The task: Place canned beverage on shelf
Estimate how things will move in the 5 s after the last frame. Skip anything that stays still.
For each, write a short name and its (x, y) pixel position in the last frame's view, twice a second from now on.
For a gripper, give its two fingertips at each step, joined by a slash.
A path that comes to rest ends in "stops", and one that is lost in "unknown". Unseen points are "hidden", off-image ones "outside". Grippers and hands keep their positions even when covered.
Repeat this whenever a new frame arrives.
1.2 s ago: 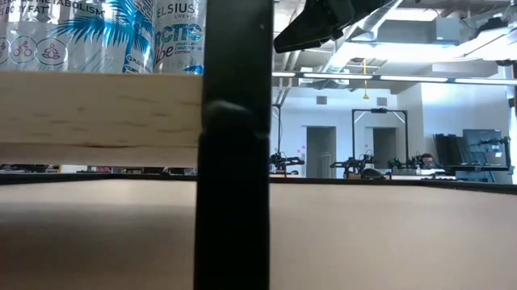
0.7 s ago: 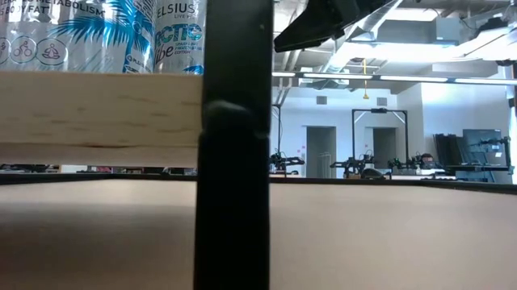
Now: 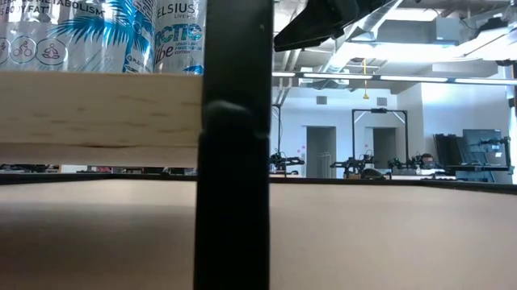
robot's left gripper: outside outside outside outside outside outside (136, 3)/outside (148, 50)/(134, 24) (148, 52)/(134, 30) (150, 73)/(140, 56) (148, 92)/(140, 75)
robot's right gripper: (273, 43)/(275, 50) (273, 42)/(275, 50) (273, 42)/(275, 50) (273, 42)/(275, 50) (266, 12)/(265, 31) (278, 14)/(278, 16) (332, 63)/(332, 63) (364, 98)/(364, 98) (390, 113)/(390, 113) (392, 100)/(393, 101) (392, 100)/(393, 102)

